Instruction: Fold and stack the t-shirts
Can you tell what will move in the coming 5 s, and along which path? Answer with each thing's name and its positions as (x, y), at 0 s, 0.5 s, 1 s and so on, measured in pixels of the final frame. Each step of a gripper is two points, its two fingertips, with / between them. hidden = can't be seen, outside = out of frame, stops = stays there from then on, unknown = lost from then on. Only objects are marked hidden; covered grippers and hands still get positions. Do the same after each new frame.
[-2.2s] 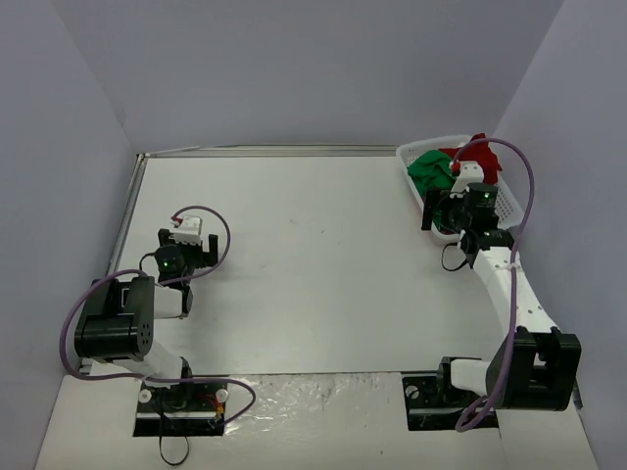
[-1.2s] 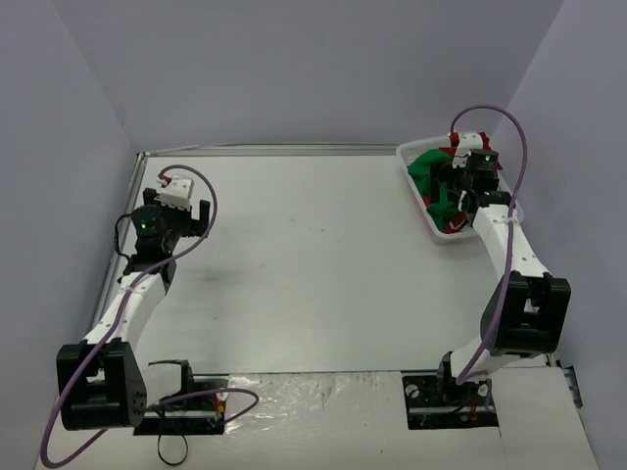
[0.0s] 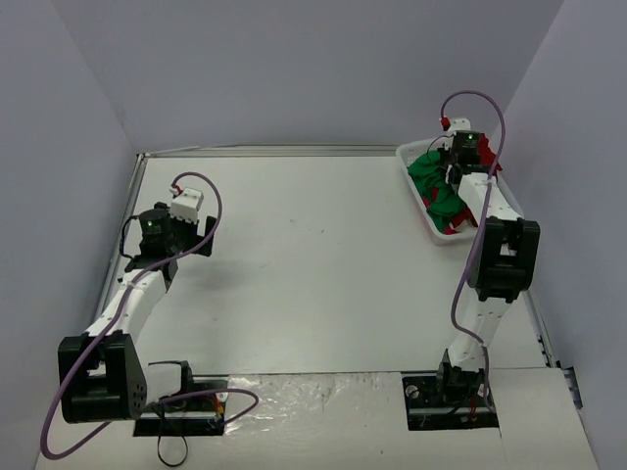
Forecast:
green t-shirt: (439, 188) (437, 187) (434, 173) (415, 161) (360, 183) (318, 209) (325, 219) (330, 229) stops
robot's left gripper: (178, 229)/(210, 236) (179, 232)/(211, 240) (178, 229)/(210, 237) (176, 225)/(208, 232) (175, 226)/(208, 234) (175, 226)/(207, 233) (173, 225)/(206, 232) (177, 227)/(209, 235) (154, 233)/(187, 234) (143, 238)/(175, 237) (141, 239)/(173, 237)
robot's right gripper: (452, 173)/(452, 173) (444, 174)/(444, 174) (454, 115)/(454, 115) (406, 96)/(406, 96) (369, 104)/(369, 104) (273, 171)/(273, 171) (301, 154)/(301, 154) (362, 200)/(380, 189) (321, 210)/(339, 190) (294, 256)/(303, 231) (279, 266)/(285, 240)

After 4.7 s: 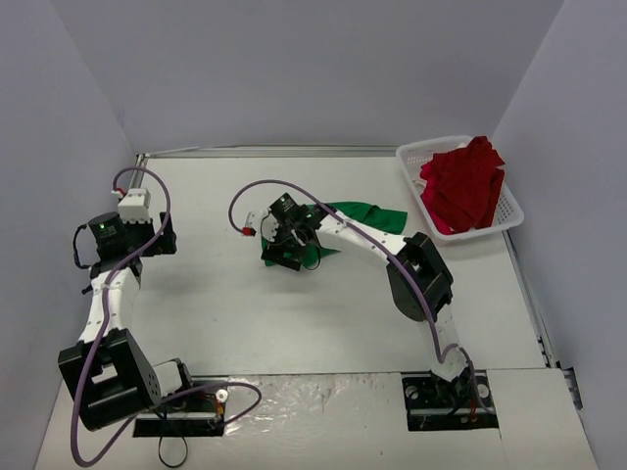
green t-shirt: (330, 230) (330, 230) (330, 230) (330, 230) (330, 230) (330, 230) (327, 233) (313, 230) (338, 249) stops
robot's left gripper: (140, 239)/(173, 237) (141, 239)/(174, 237) (143, 238)/(176, 237) (145, 238)/(177, 237) (147, 239)/(179, 238) (148, 239)/(180, 238) (150, 238)/(181, 237) (149, 224)/(182, 226) (189, 220)/(219, 229) (228, 226)/(253, 240) (255, 238)/(276, 255)
robot's right gripper: (289, 264)/(295, 238) (278, 269)/(283, 246) (282, 253)/(282, 253) (281, 256)/(283, 250) (267, 263)/(271, 251) (276, 259)/(279, 251) (274, 260)/(274, 260) (334, 131)/(334, 131) (389, 183)/(389, 183) (387, 184)/(387, 184) (387, 198)/(387, 198)

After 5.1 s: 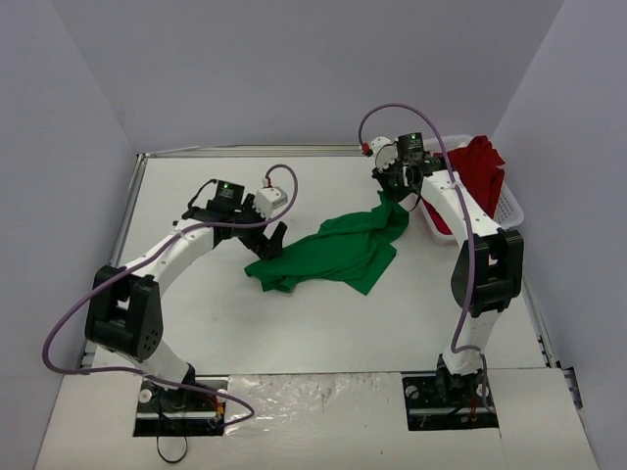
green t-shirt: (336, 251) (336, 251) (336, 251) (328, 249) (303, 237) (311, 215) (321, 210) (343, 234) (334, 256) (322, 257) (320, 258)
robot's left gripper: (262, 235)/(282, 253) (284, 256)/(298, 277) (287, 267)/(292, 275) (282, 252)/(283, 253) (240, 229)/(241, 230) (212, 211)/(213, 212) (202, 202)/(203, 203) (219, 245)/(236, 277) (234, 251)/(248, 283) (253, 257)/(262, 267) (256, 269)/(263, 276)
robot's right gripper: (387, 198)/(387, 198) (387, 198)/(387, 198) (387, 202)/(387, 202) (387, 204)/(387, 204) (401, 192)/(401, 192) (408, 167)/(408, 167) (418, 138)/(418, 138) (428, 182)/(428, 182) (416, 204)/(416, 204) (411, 213)/(411, 213) (407, 216)/(407, 216)

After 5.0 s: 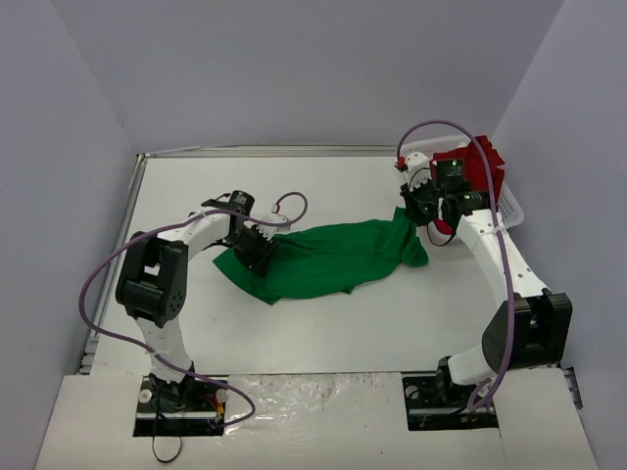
green t-shirt: (320, 258) (320, 258) (320, 258) (318, 261) (315, 259) (307, 260) (307, 260) (307, 260) (307, 259) (311, 239) (320, 234)
robot's left gripper: (257, 270)/(263, 276) (254, 267)/(260, 273) (254, 267)/(259, 272) (254, 273)/(254, 273) (242, 258)/(242, 259) (234, 271)/(234, 272) (236, 272)/(245, 280) (239, 264)/(246, 271) (243, 269)/(243, 269) (224, 235)/(224, 235) (195, 221)/(196, 222)
robot's right gripper: (408, 215)/(408, 215) (405, 219)/(405, 219) (404, 225)/(404, 225) (403, 228)/(403, 228) (405, 227)/(405, 227) (407, 226)/(407, 226) (408, 226)/(408, 226) (407, 229)/(407, 229) (407, 231)/(407, 231) (423, 210)/(423, 210) (449, 187)/(449, 187)

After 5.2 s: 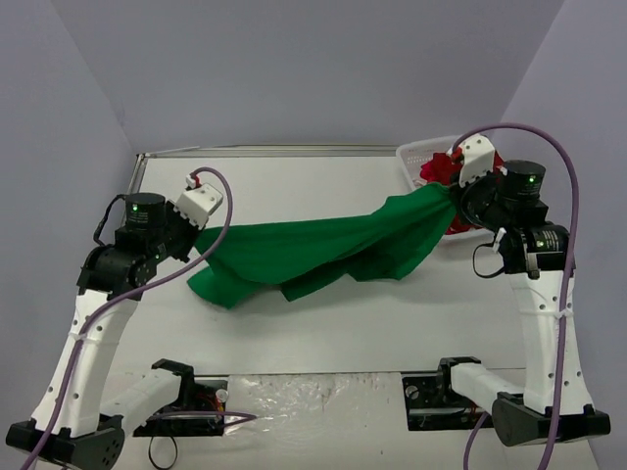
green t-shirt: (328, 247) (346, 281) (350, 286) (350, 287) (350, 288) (350, 288) (349, 287) (343, 277) (334, 245) (329, 230) (334, 243)
robot's left gripper: (192, 230)/(194, 231) (181, 231)/(183, 232) (231, 257)/(240, 265) (279, 273)/(283, 279) (289, 286)/(292, 290) (298, 288)/(301, 291) (299, 289)/(299, 289) (291, 272)/(291, 272) (238, 209)/(238, 209) (174, 199)/(174, 199) (144, 176)/(144, 176)
robot's right gripper: (451, 193)/(451, 193) (456, 202)/(456, 202) (440, 225)/(440, 225) (435, 229)/(435, 229) (435, 231)/(435, 231) (433, 234)/(433, 234) (432, 237)/(432, 237) (436, 229)/(436, 229) (440, 170)/(440, 170) (462, 186)/(462, 186) (478, 148)/(478, 148)

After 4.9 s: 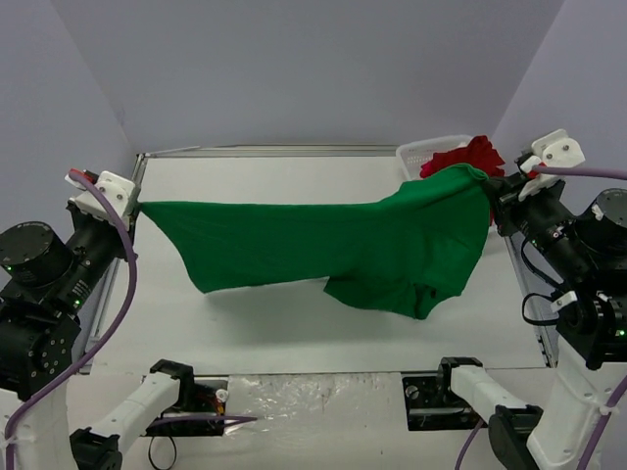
green t-shirt: (343, 243) (312, 245) (299, 264) (299, 263) (299, 262) (299, 262) (299, 262) (302, 256) (305, 253) stops
robot's left gripper: (145, 193)/(145, 193) (172, 151)/(172, 151) (152, 172)/(182, 185) (153, 174)/(185, 187) (180, 198)/(211, 209) (183, 203)/(213, 214) (184, 205)/(214, 215) (186, 202)/(216, 211) (195, 207)/(224, 215) (194, 207)/(222, 215) (198, 228)/(222, 243)
robot's right gripper: (482, 174)/(482, 174) (441, 132)/(441, 132) (360, 169)/(382, 155) (366, 196)/(387, 181) (369, 176)/(369, 176) (355, 183)/(355, 183) (351, 193)/(351, 193) (359, 181)/(359, 181) (370, 178)/(370, 178) (349, 165)/(355, 162) (369, 183)/(380, 175)

